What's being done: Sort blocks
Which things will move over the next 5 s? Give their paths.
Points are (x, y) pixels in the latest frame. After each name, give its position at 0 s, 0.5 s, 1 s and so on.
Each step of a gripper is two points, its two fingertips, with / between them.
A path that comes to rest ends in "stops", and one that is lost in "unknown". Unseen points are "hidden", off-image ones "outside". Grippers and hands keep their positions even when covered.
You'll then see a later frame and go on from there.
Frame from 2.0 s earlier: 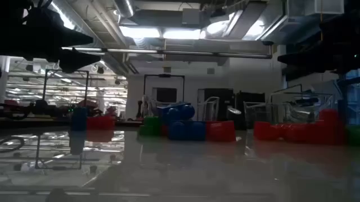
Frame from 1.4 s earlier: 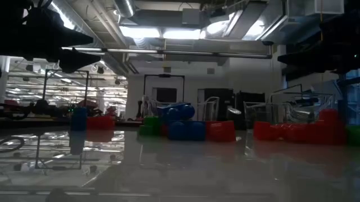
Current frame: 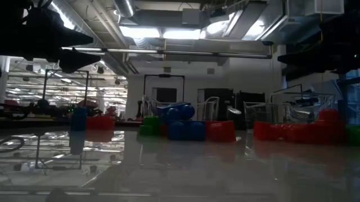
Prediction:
robot's left gripper: (99, 58)/(92, 42) (99, 58)/(92, 42) (99, 58)/(92, 42) (100, 49)/(92, 30) (99, 42)/(91, 21) (100, 41)/(95, 20) (114, 43)/(114, 25) (147, 35)/(151, 19) (173, 61)/(182, 48) (171, 90)/(183, 88) (169, 106)/(181, 107)
robot's right gripper: (278, 58)/(277, 58) (278, 58)/(277, 58) (278, 58)/(277, 58) (278, 58)/(277, 58) (276, 53)/(276, 53) (278, 37)/(277, 37) (279, 32)/(278, 32) (278, 37)/(277, 37) stops

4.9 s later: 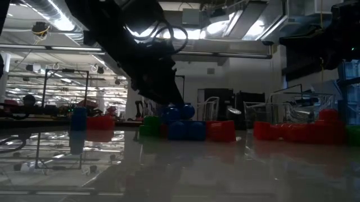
red block: (170, 127) (170, 127) (169, 127) (170, 126) (169, 122) (174, 121) (181, 125) (181, 125) (181, 125) (181, 120) (182, 97)
blue block: (176, 113) (173, 114) (162, 118) (149, 123) (138, 128) stops
green block: (150, 126) (150, 126) (143, 126) (136, 126) (132, 125) stops
robot's left gripper: (169, 104)/(181, 106) (169, 110)/(180, 113) (167, 114)/(178, 119) (164, 118)/(172, 124) (164, 103)/(170, 105) (159, 84)/(172, 79) (162, 101)/(172, 101) (167, 117)/(178, 116) (167, 124)/(176, 127) (174, 121)/(178, 123) (177, 101)/(180, 100)

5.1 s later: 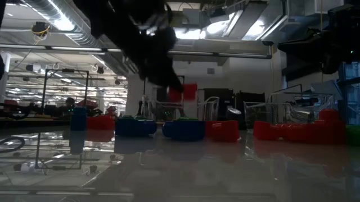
red block: (182, 93) (173, 68) (166, 82) (163, 101) (159, 122) stops
red block: (100, 123) (100, 123) (100, 123) (100, 123) (100, 123) (100, 123) (100, 123) (100, 123) (99, 124) (99, 124) (116, 110)
robot's left gripper: (179, 87)/(182, 86) (169, 67)/(174, 66) (161, 74)/(167, 74) (160, 76)/(169, 76) (137, 76)/(144, 76) (106, 96)/(111, 99) (106, 101)/(105, 108) (105, 108)/(102, 120) (108, 114)/(105, 123) (107, 118)/(107, 119) (121, 109)/(121, 110)

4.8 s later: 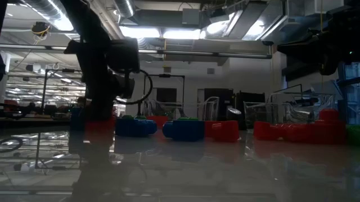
red block: (100, 123) (139, 91) (161, 74) (166, 77) (168, 108) hidden hidden hidden hidden hidden hidden
robot's left gripper: (111, 117)/(111, 118) (139, 88)/(139, 88) (169, 65)/(169, 65) (166, 73)/(168, 73) (155, 76)/(162, 76) (131, 84)/(138, 85) (107, 97)/(117, 99) (108, 108)/(118, 108) (106, 114)/(116, 114) (108, 116)/(115, 116) (111, 116)/(112, 116)

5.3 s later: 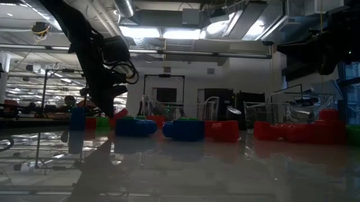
red block: (118, 118) (118, 118) (115, 120) (112, 121) (110, 122) (109, 122) (114, 118) (134, 94) (154, 82) (168, 85) (156, 120)
robot's left gripper: (111, 116)/(111, 116) (111, 116)/(111, 116) (107, 105)/(107, 105) (111, 108)/(113, 108) (108, 111)/(113, 113) (108, 120)/(113, 121) (111, 121)/(111, 121) (130, 92)/(130, 92) (165, 73)/(165, 73) (167, 86)/(168, 86) (160, 81)/(166, 81)

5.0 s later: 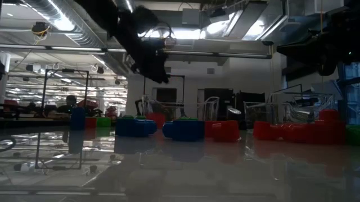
red block: (90, 123) (90, 123) (90, 123) (90, 123) (90, 123) (89, 123) (89, 123) (95, 115) (129, 85) (155, 78) (160, 87)
robot's left gripper: (160, 81)/(166, 81) (122, 70)/(129, 71) (106, 93)/(113, 99) (90, 102)/(95, 111) (86, 110)/(92, 120) (84, 113)/(89, 123) (83, 118)/(84, 120) (93, 111)/(93, 111) (131, 82)/(131, 82) (159, 72)/(159, 72) (160, 85)/(160, 85)

